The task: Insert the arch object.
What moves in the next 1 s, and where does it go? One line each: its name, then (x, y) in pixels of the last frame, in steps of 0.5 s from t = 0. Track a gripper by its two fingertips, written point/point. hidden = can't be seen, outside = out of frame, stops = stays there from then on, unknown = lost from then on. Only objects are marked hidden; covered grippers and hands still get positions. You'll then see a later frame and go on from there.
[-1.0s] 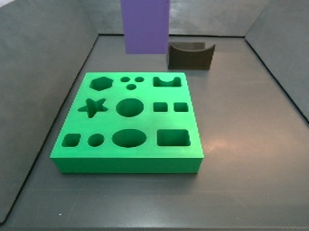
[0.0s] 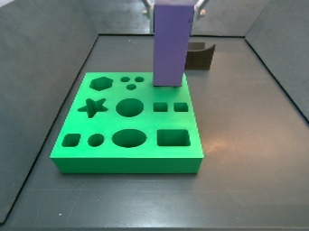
purple arch block: (171, 42) (174, 45) (166, 49)
robot gripper: (152, 32)/(191, 34) (156, 36)/(194, 37) (148, 39)/(186, 39)

